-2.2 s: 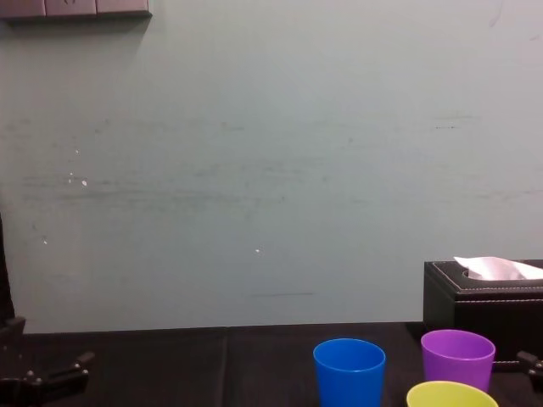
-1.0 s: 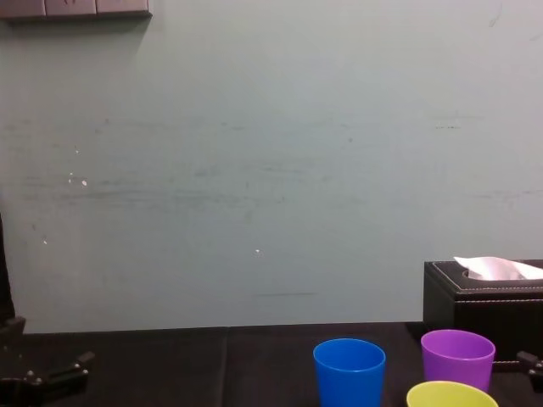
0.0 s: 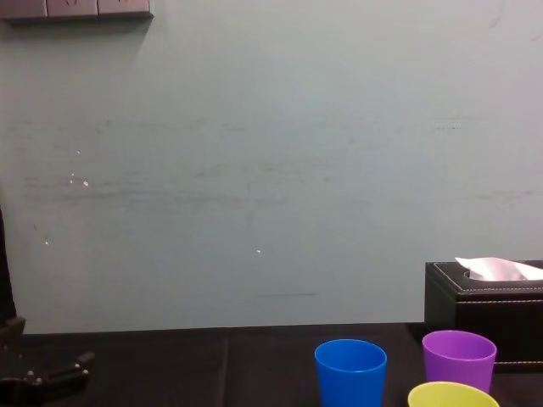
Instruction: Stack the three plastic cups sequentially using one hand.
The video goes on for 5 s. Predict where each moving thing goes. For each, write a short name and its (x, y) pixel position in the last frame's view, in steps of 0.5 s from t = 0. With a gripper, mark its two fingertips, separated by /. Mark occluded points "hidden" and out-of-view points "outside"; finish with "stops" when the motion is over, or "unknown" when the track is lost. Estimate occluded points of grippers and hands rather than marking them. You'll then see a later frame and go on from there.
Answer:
yellow-green plastic cup: (449, 405) (449, 405) (449, 405) (449, 405) (449, 405) (448, 405) (445, 405) (439, 398) (413, 354) (387, 311) (359, 301)
right gripper: outside outside outside outside outside outside outside outside outside (336, 298)/(389, 279) (316, 298)/(366, 280)

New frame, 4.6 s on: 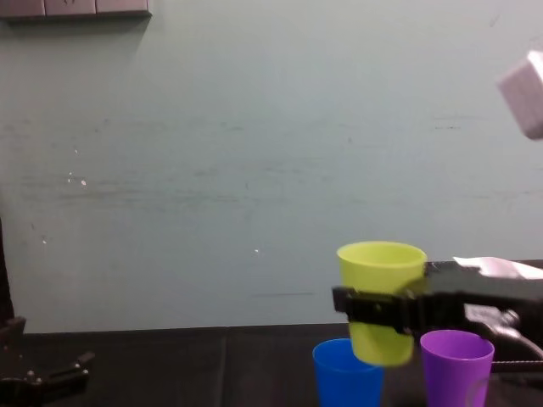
yellow-green plastic cup: (382, 302) (354, 301) (339, 305) (343, 314) (343, 321) (344, 335) (347, 354) (349, 374) stops
right gripper: (336, 298)/(389, 279) (311, 298)/(360, 280) (299, 301)/(346, 284) (303, 310)/(351, 292) (304, 318)/(351, 300) (325, 321)/(375, 302) (360, 321)/(414, 301) (396, 321)/(454, 300) (441, 370)/(504, 347) (457, 405)/(523, 382) (434, 400)/(497, 378)

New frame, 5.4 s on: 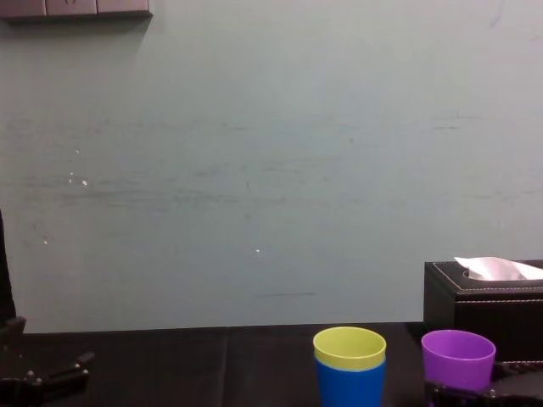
purple plastic cup: (457, 378) (457, 378) (458, 378) (458, 378) (455, 360) (440, 295) (412, 274) (381, 265) (364, 269) (357, 282) (350, 293)
right gripper: (428, 391)/(487, 370) (421, 385)/(475, 367) (422, 382)/(471, 366) (422, 380)/(467, 366) (420, 357)/(464, 345) (403, 290)/(447, 280) (375, 269)/(419, 258) (344, 260)/(388, 248) (327, 265)/(371, 251) (320, 277)/(364, 263) (314, 289)/(358, 274)

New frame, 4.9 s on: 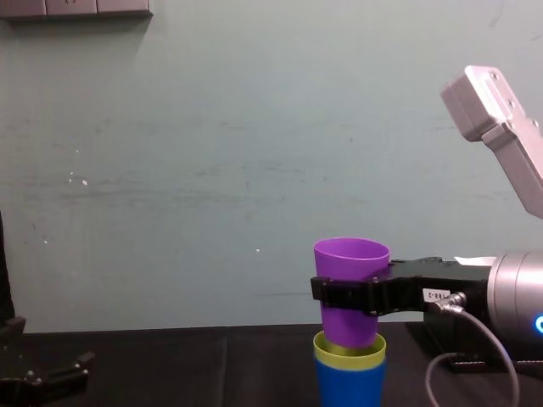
purple plastic cup: (350, 292) (349, 298) (348, 305) (348, 323) (348, 339) (348, 350) (349, 362) (349, 366) stops
right gripper: (314, 287)/(358, 273) (312, 294)/(356, 279) (311, 302)/(356, 286) (312, 321)/(356, 304) (319, 328)/(366, 311) (337, 315)/(391, 299) (355, 302)/(417, 287) (407, 332)/(477, 315) (436, 392)/(509, 371) stops

